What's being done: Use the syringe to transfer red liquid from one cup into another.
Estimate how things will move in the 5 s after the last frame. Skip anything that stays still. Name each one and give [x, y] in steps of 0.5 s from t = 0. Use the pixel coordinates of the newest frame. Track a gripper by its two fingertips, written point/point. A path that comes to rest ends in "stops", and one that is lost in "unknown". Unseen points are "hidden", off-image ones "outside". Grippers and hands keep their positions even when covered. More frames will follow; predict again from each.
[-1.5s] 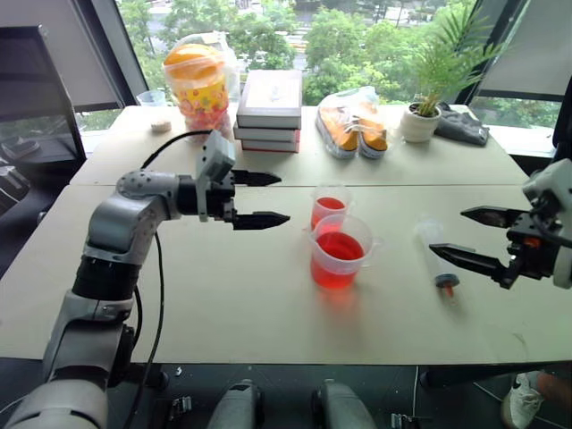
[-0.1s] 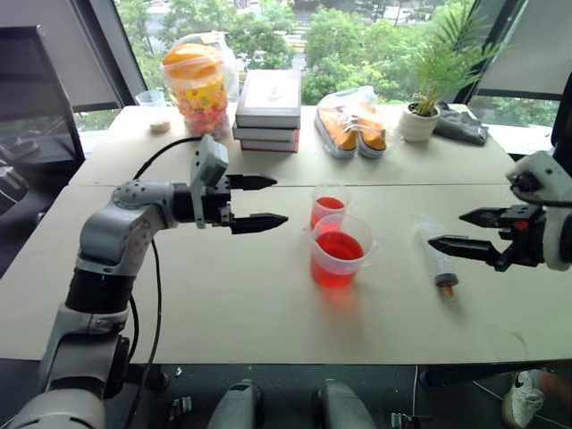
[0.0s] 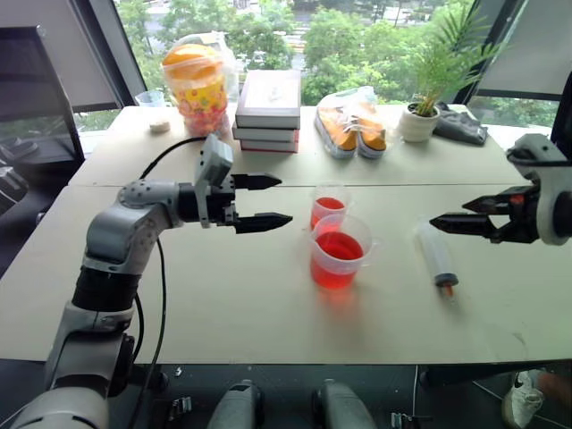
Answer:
clear plastic syringe: [437, 255] [438, 238] [439, 222] [423, 156] [379, 167] [349, 219] [347, 221] [347, 217] [345, 219] [345, 219] [348, 212]
left gripper: [282, 181]/[293, 218] [284, 179]/[295, 215] [285, 176]/[296, 213] [287, 167]/[298, 202] [304, 160]/[312, 196] [331, 155]/[337, 194] [347, 161]/[351, 202] [340, 173]/[343, 214] [364, 184]/[368, 217] [362, 184]/[364, 189] [366, 173]/[366, 177]
right gripper: [429, 222]/[462, 206] [423, 213]/[447, 201] [417, 205]/[432, 197] [397, 145]/[416, 141] [355, 158]/[395, 150] [327, 211]/[362, 203] [325, 213]/[360, 203] [327, 210]/[361, 198] [325, 214]/[359, 200] [323, 212]/[357, 201] [326, 209]/[361, 199]

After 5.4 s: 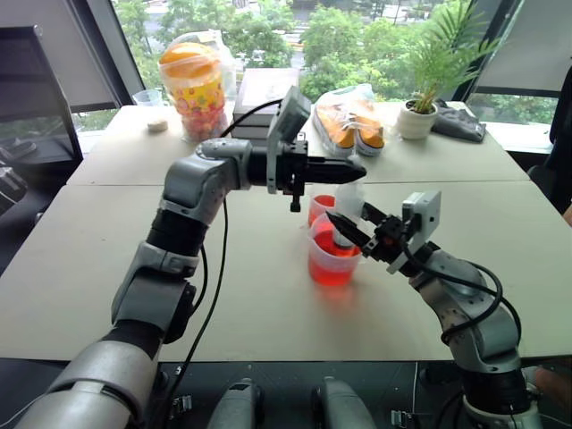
clear plastic syringe: [348, 209] [347, 196] [357, 146] [352, 133] [344, 140] [342, 144] [342, 147] [337, 150] [333, 153] [338, 147] [339, 138]
left gripper: [366, 170]/[366, 173] [342, 157]/[347, 185] [296, 144]/[305, 173] [286, 138]/[298, 165] [329, 95]/[346, 122] [348, 90]/[361, 109] [357, 99]/[362, 105] [354, 103]/[357, 107] [348, 109]/[351, 114] [335, 107]/[347, 122] [299, 135]/[312, 162]
right gripper: [325, 211]/[359, 201] [324, 200]/[359, 188] [330, 151]/[369, 138] [329, 133]/[363, 124] [324, 139]/[354, 130] [322, 144]/[352, 136] [322, 148]/[352, 140] [317, 148]/[349, 140] [313, 147]/[345, 138] [319, 140]/[351, 129] [319, 130]/[351, 120]

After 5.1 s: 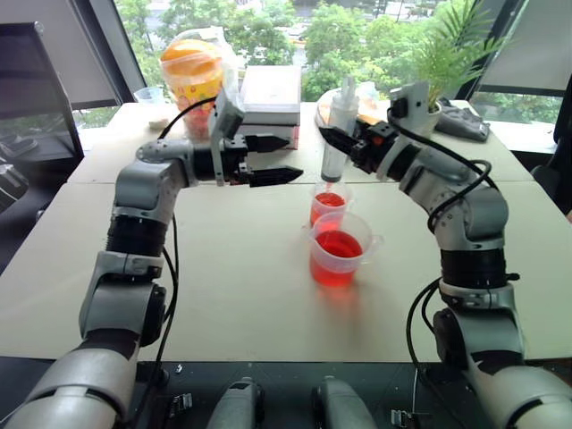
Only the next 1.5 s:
clear plastic syringe: [339, 136] [425, 147] [436, 235] [419, 244]
left gripper: [290, 142]/[304, 172] [287, 161]/[300, 191] [288, 166]/[303, 198] [286, 173]/[300, 206]
right gripper: [318, 128]/[351, 119] [403, 135]/[415, 129] [416, 224]/[429, 210] [408, 223]/[420, 215]

